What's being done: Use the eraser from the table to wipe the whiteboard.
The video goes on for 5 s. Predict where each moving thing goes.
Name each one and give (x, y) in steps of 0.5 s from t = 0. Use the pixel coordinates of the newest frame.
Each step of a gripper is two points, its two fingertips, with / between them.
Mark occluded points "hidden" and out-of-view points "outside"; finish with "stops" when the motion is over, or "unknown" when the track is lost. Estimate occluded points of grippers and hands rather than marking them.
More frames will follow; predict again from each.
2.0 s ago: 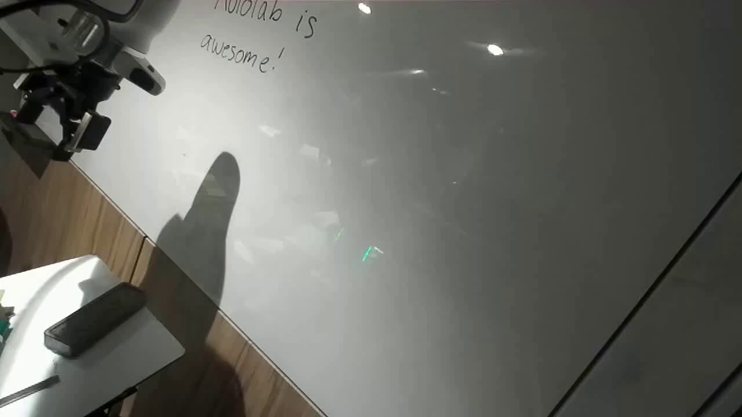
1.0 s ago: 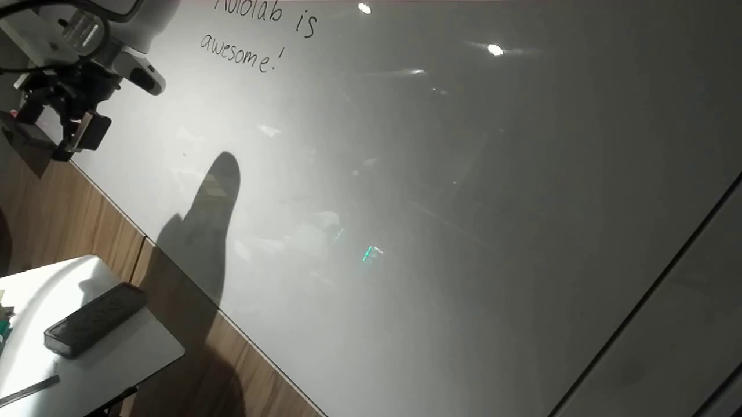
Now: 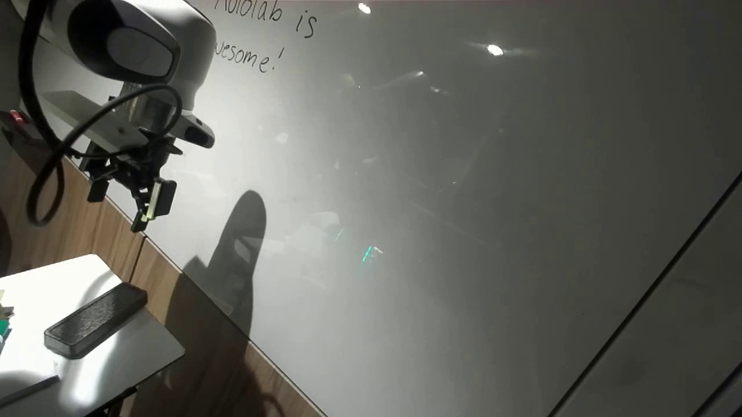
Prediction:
black whiteboard eraser: (95, 320) (95, 320) (95, 320) (95, 320) (101, 311) (142, 249) (183, 186) (248, 113) (258, 78) (263, 46) (231, 27)
gripper: (136, 231)/(96, 204) (133, 280)/(88, 255) (122, 306)/(75, 280) (125, 318)/(74, 296) (124, 322)/(85, 308) (133, 301)/(105, 291) (192, 193)/(171, 183) (257, 113)/(241, 103) (268, 87)/(253, 78) (273, 44)/(259, 35) (234, 28)/(221, 18)

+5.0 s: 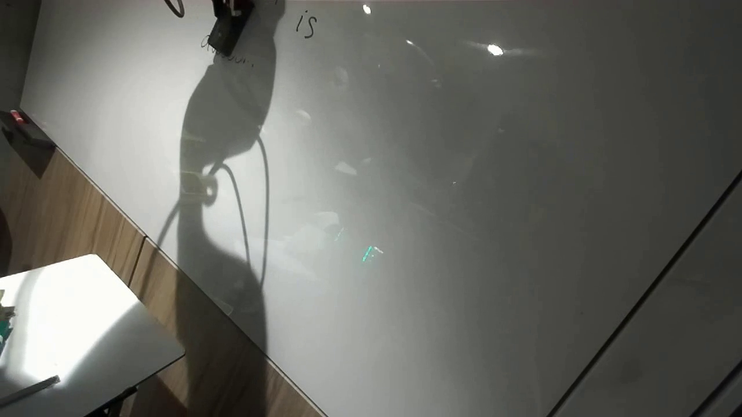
black whiteboard eraser: (231, 27) (188, 25) (179, 28) (194, 42) (216, 61) (238, 75) (263, 80) (293, 73) (318, 49) (313, 12) (295, 2)
gripper: (234, 28)/(221, 18) (188, 25)/(173, 14) (185, 30)/(169, 21) (201, 42)/(185, 35) (224, 61)/(208, 57) (245, 75)/(229, 72) (264, 85)/(249, 83) (293, 80)/(278, 80) (325, 46)/(310, 47) outside outside

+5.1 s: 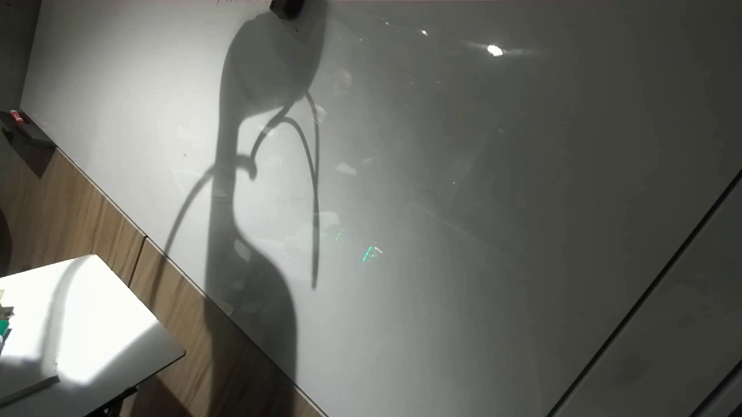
black whiteboard eraser: (290, 1) (275, 0) (232, 0) (179, 1) (175, 2) (198, 2) (220, 5) (247, 27) (285, 63) (304, 88) (274, 49)
gripper: outside outside outside outside (174, 1)/outside outside (230, 0)/outside (253, 26)/(239, 24) (292, 62)/(277, 62) (319, 91)/(303, 91) (271, 44)/(255, 41)

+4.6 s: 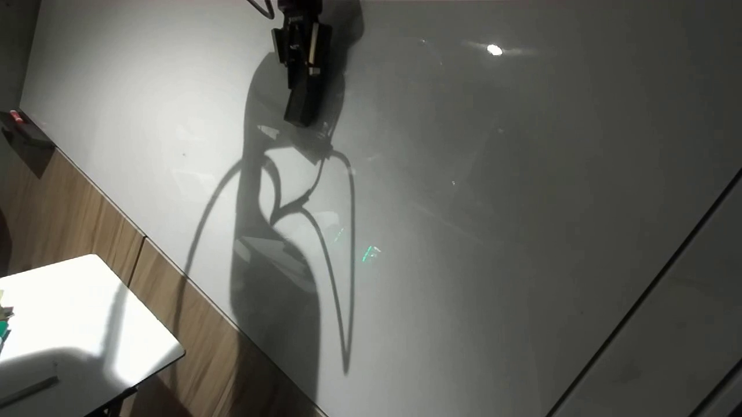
black whiteboard eraser: (306, 93) (266, 38) (273, 39) (283, 44) (293, 54) (259, 92) (196, 151) (131, 218) (79, 273) (67, 294) (72, 300)
gripper: (311, 91)/(295, 90) (269, 34)/(253, 32) (280, 35)/(263, 33) (294, 42)/(276, 42) (302, 53)/(284, 53) (289, 86)/(271, 85) (185, 144)/(170, 139) (143, 222)/(127, 216) (89, 272)/(74, 263) (73, 293)/(58, 283) (80, 298)/(65, 285)

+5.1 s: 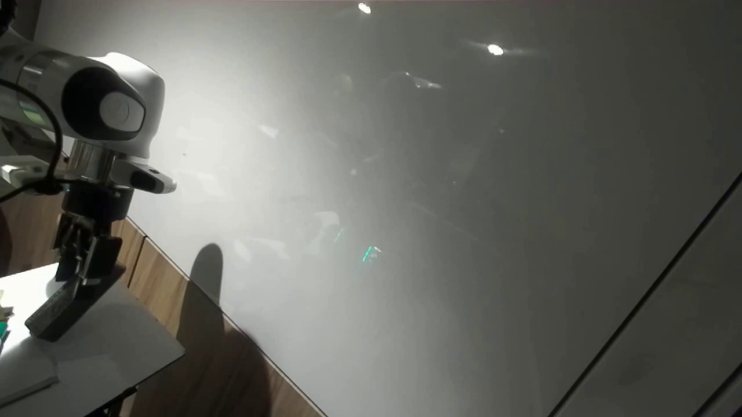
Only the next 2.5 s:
black whiteboard eraser: (73, 301) (64, 313) stops
gripper: (83, 298)/(65, 282) (86, 300)/(63, 278) (120, 256)/(99, 234) (136, 197)/(113, 178) (142, 171)/(119, 152) (142, 171)/(119, 152)

